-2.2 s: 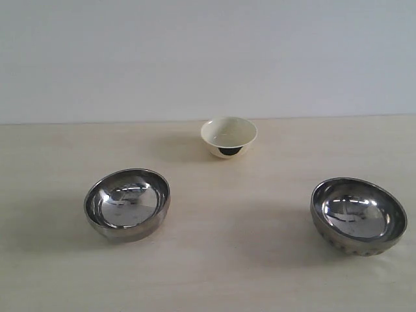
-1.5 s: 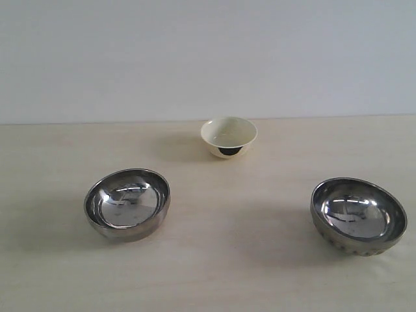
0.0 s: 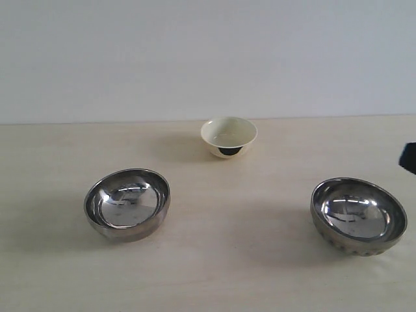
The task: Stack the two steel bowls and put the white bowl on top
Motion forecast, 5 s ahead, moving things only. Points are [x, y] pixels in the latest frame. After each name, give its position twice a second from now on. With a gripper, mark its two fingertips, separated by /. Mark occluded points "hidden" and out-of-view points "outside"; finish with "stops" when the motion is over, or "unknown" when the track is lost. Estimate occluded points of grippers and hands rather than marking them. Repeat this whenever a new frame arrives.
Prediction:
smooth steel bowl: [127, 205] [127, 205] [127, 205] [127, 205] [128, 205] [129, 207] [130, 207] [137, 187] [194, 170] [222, 180] [235, 199]
robot's right gripper: [411, 155]/[411, 155] [267, 137]/[267, 137] [167, 179]/[186, 179] [162, 172]/[184, 168] [164, 196]/[184, 191] [159, 206]/[179, 203] [168, 209]/[169, 209] [163, 172]/[163, 172] [226, 163]/[226, 163] [247, 169]/[247, 169] [262, 195]/[263, 195]

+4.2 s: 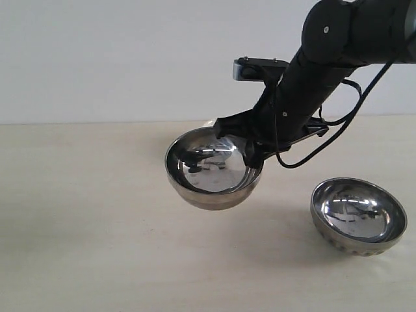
smooth steel bowl: [214, 168] [227, 187] [234, 208] [232, 206] stops
steel bowl with dimpled base: [359, 216] [359, 216] [359, 216] [359, 216] [359, 216] [359, 216] [359, 216] [359, 216] [359, 216] [357, 208] [354, 194]
robot's right gripper: [245, 162]/[246, 162] [259, 186]/[259, 186] [262, 205]/[262, 205] [260, 204]/[261, 204] [246, 181]/[265, 181] [331, 123]/[355, 124] [389, 181]/[414, 183] [392, 190]/outside [391, 206]/[415, 208] [384, 221]/[407, 223] [390, 220]/[390, 220]

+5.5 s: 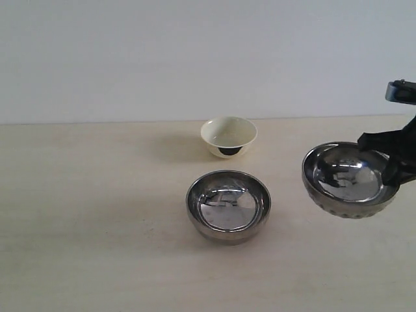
steel bowl with dimpled base: [350, 180] [317, 145] [254, 146] [244, 162] [235, 175] [234, 189] [233, 196] [231, 196] [228, 196] [226, 196] [224, 195]
robot's right gripper: [388, 184]/[388, 184] [353, 150]/[353, 151] [288, 148]/[288, 148] [270, 173]/[270, 173] [267, 176]/[267, 176] [268, 188]/[268, 188] [267, 193]/[268, 193] [266, 194]/[266, 194] [260, 191]/[260, 191] [248, 188]/[268, 192] [257, 177]/[260, 177]

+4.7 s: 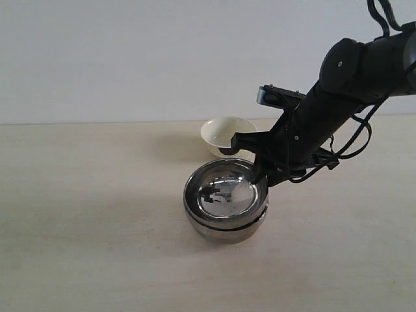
white bowl with dark spot: [229, 137] [229, 137] [229, 137] [229, 137] [229, 137] [229, 137] [229, 137] [229, 137] [228, 137] [228, 136] [227, 129]
robot's right gripper: [249, 183]/[267, 186] [258, 177]/[261, 177] [261, 178]/[261, 178] [261, 190]/[261, 190] [252, 186]/[272, 188] [251, 169]/[277, 172] [243, 123]/[269, 126] [261, 116]/[285, 120] [240, 127]/[260, 131] [243, 138]/[253, 140] [246, 138]/[246, 138]

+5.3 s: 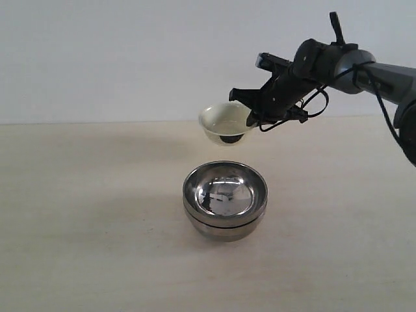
white bowl with dark spot: [227, 124] [242, 105] [249, 102] [235, 136] [223, 164] [224, 170] [225, 174] [226, 176] [226, 178] [227, 182] [228, 189]
robot's right gripper: [249, 125]/[249, 125] [264, 102]/[264, 102] [276, 95]/[276, 95] [263, 147]/[263, 148] [242, 160]/[242, 160] [248, 170]/[248, 170] [253, 178]/[253, 178] [251, 175]/[251, 175] [251, 175]/[251, 175] [251, 176]/[251, 176] [241, 173]/[260, 179]

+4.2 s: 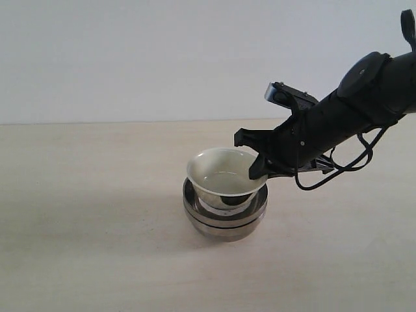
white bowl with dark spot: [227, 179] [228, 185] [229, 191] [229, 192] [229, 192] [229, 192] [226, 195] stops
robot's right gripper: [251, 176]/[251, 176] [248, 175]/[254, 177] [241, 173]/[260, 179] [242, 158]/[262, 163] [253, 163]/[254, 163] [257, 170]/[258, 170] [259, 182]/[259, 182] [261, 159]/[262, 159] [351, 207]/[352, 207] [362, 225]/[362, 225] [399, 224]/[400, 225]

